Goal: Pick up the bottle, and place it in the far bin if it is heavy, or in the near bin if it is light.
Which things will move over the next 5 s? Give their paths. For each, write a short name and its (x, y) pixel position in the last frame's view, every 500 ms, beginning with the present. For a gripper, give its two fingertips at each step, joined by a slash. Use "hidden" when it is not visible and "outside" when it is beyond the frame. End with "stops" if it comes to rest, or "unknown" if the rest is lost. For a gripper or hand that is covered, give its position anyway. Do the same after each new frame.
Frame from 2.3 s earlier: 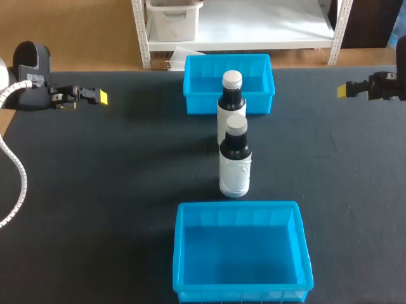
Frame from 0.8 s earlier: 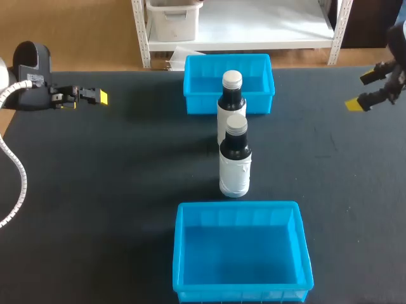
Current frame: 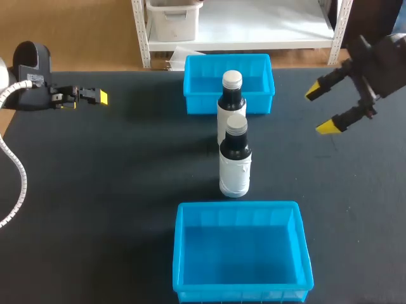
dark bottle with white wrap and cap: (235, 157) (235, 157) (235, 157) (235, 157) (235, 157) (235, 157) (235, 157) (237, 153) (256, 138) (284, 121) (309, 112)
robot's right gripper: (317, 130)/(307, 99) (283, 142)/(277, 111) (262, 151)/(257, 120) (248, 154)/(244, 124) (233, 155)/(230, 126) (230, 152)/(228, 126) (231, 148)/(229, 133) (229, 146)/(228, 132) (248, 128)/(247, 114) (281, 107)/(281, 94) (306, 97)/(306, 84)

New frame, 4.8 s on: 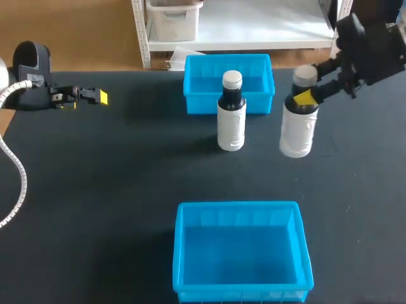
dark bottle with white wrap and cap: (299, 113) (323, 111) (335, 103) (328, 74) (302, 47) (271, 35) (245, 38) (225, 46) (212, 54) (209, 61) (208, 63)
robot's right gripper: (296, 100)/(296, 87) (320, 98)/(321, 85) (334, 93)/(335, 79) (327, 62)/(328, 49) (300, 32)/(300, 19) (266, 20)/(267, 9) (237, 25)/(236, 14) (216, 33)/(216, 22) (206, 42)/(207, 31) (202, 48)/(204, 38) (201, 53)/(204, 42)

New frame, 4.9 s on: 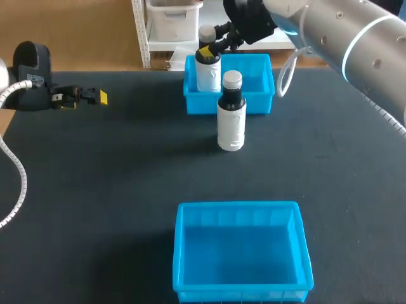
robot's right gripper: (201, 52)/(204, 42) (202, 54)/(206, 40) (233, 49)/(239, 29) (285, 49)/(284, 32) (301, 66)/(295, 50) (281, 88)/(274, 70) (255, 98)/(253, 76) (243, 106)/(242, 82) (232, 108)/(230, 86) (228, 108)/(226, 86) (227, 101)/(226, 89)

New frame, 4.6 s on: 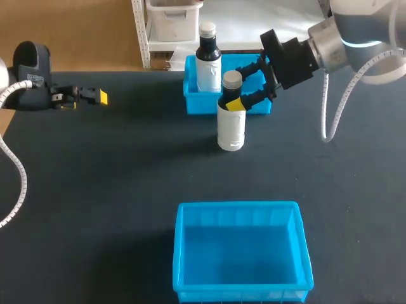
dark bottle with white wrap and cap: (232, 112) (232, 110) (234, 104) (244, 84) (265, 77) (299, 79) (327, 86) (331, 94) (304, 117) (269, 152) (234, 180)
robot's right gripper: (228, 107)/(225, 85) (227, 100)/(225, 90) (229, 91)/(227, 80) (237, 70)/(236, 58) (260, 61)/(260, 50) (295, 63)/(296, 51) (322, 71)/(324, 58) (326, 79)/(328, 65) (299, 104)/(300, 87) (265, 141)/(260, 122) (230, 170)/(221, 152)

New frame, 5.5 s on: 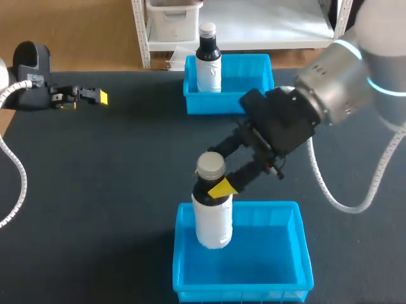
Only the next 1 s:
dark bottle with white wrap and cap: (213, 201) (211, 208) (210, 215)
robot's right gripper: (209, 193)/(198, 175) (206, 203)/(195, 187) (207, 207)/(196, 192)

